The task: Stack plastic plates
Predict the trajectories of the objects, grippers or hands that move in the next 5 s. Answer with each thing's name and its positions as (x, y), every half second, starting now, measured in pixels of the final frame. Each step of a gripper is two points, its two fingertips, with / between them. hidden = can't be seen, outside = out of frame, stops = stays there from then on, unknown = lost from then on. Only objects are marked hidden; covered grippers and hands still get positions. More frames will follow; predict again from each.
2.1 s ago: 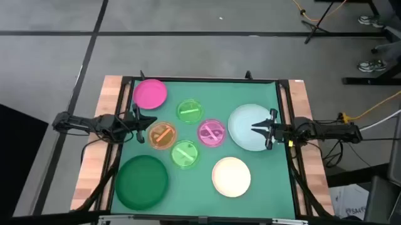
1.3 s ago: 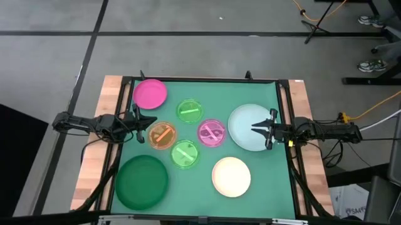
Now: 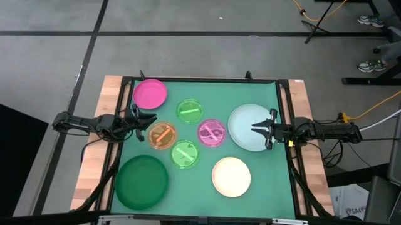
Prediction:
dark green plate: (142, 182) (142, 182) (142, 182) (142, 182) (142, 182) (142, 182) (142, 182) (142, 181) (142, 183) (149, 187) (171, 177)
robot's left gripper: (156, 115)/(157, 118) (151, 105)/(154, 111) (158, 116)/(159, 124) (150, 142)/(150, 148) (146, 147)/(147, 154) (144, 149)/(144, 157) (145, 153)/(145, 160) (145, 155)/(145, 160) (145, 158)/(145, 159) (154, 162)/(154, 163) (171, 150)/(171, 150)

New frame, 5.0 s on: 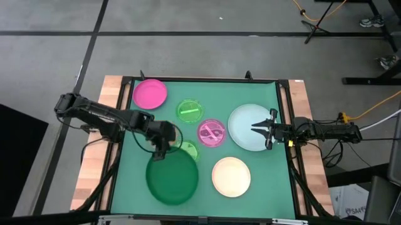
dark green plate: (172, 176) (196, 153) (204, 123) (206, 105) (208, 97) (208, 97) (209, 96) (209, 96) (209, 96) (209, 97) (211, 99)
robot's left gripper: (171, 149)/(171, 149) (187, 128)/(187, 128) (186, 106)/(187, 106) (186, 92)/(186, 93) (185, 87)/(185, 87) (186, 86)/(186, 87) (186, 87)/(186, 87) (186, 87)/(186, 87) (186, 86)/(186, 87) (186, 88)/(187, 89) (187, 90)/(189, 92)
robot's right gripper: (252, 129)/(252, 126) (252, 128)/(252, 125) (257, 117)/(258, 114) (258, 111)/(264, 101) (248, 106)/(256, 96) (233, 94)/(241, 85) (226, 91)/(234, 82) (225, 91)/(231, 84) (227, 88)/(229, 86) stops

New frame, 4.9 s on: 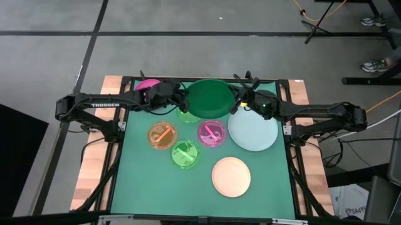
dark green plate: (210, 99) (217, 101) (238, 110) (256, 121) (259, 124) (258, 127) stops
robot's right gripper: (229, 87)/(229, 87) (234, 85)/(234, 85) (251, 88)/(251, 88) (262, 98)/(262, 98) (262, 103)/(262, 103) (257, 106)/(257, 106) (255, 104)/(255, 104) (256, 103)/(256, 103) (257, 103)/(257, 101) stops

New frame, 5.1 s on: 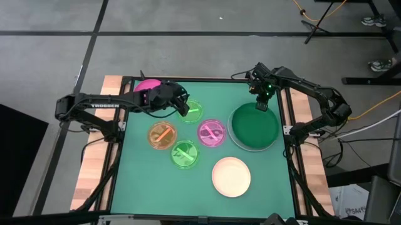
bright pink plate: (150, 94) (150, 94) (150, 94) (150, 94) (150, 94) (150, 94) (152, 93) (164, 90) (176, 87) (186, 89) (196, 92)
robot's left gripper: (187, 91)/(189, 94) (179, 84)/(182, 86) (175, 91)/(177, 93) (165, 95)/(168, 96) (165, 97)/(168, 99) (165, 98)/(168, 100) (165, 101)/(167, 102) (166, 101)/(166, 101) (183, 98)/(183, 98) (199, 100)/(199, 100) (202, 108)/(202, 108)
robot's right gripper: (258, 102)/(259, 100) (258, 102)/(259, 100) (258, 102)/(259, 100) (258, 102)/(259, 99) (259, 102)/(259, 99) (259, 102)/(259, 99) (259, 102)/(259, 99) (258, 102)/(258, 100) (243, 91)/(244, 88) (237, 84)/(238, 81) (228, 87)/(230, 83)

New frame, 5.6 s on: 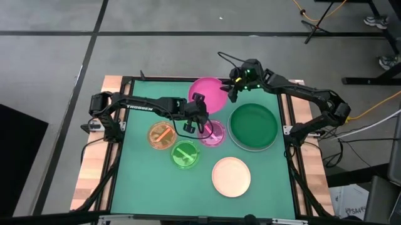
bright pink plate: (208, 96) (208, 96) (209, 96) (209, 96) (210, 96) (211, 96) (211, 95) (212, 95) (213, 95) (217, 96) (228, 100)
robot's left gripper: (203, 113)/(203, 113) (203, 113)/(203, 113) (203, 113)/(203, 113) (205, 113)/(205, 113) (206, 112)/(206, 112) (207, 112)/(207, 112) (207, 111)/(207, 112) (207, 110)/(206, 113) (211, 112)/(210, 115) stops
robot's right gripper: (220, 87)/(222, 83) (219, 84)/(221, 79) (223, 85)/(225, 81) (223, 90)/(225, 86) (223, 93)/(225, 89) (224, 92)/(226, 91) (225, 90)/(226, 89) (225, 89)/(226, 89) (226, 89)/(226, 89) (229, 86)/(229, 86) (237, 85)/(237, 85)

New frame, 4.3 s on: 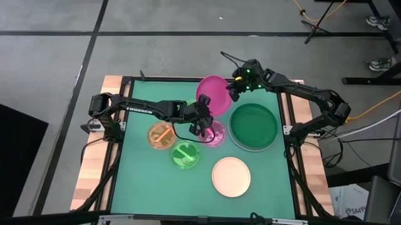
bright pink plate: (214, 96) (221, 96) (238, 106) (254, 116) (255, 121) (255, 123) stops
robot's right gripper: (227, 87)/(227, 87) (232, 83)/(232, 83) (249, 95)/(250, 95) (260, 101)/(260, 101) (260, 105)/(260, 105) (260, 109)/(260, 109) stops

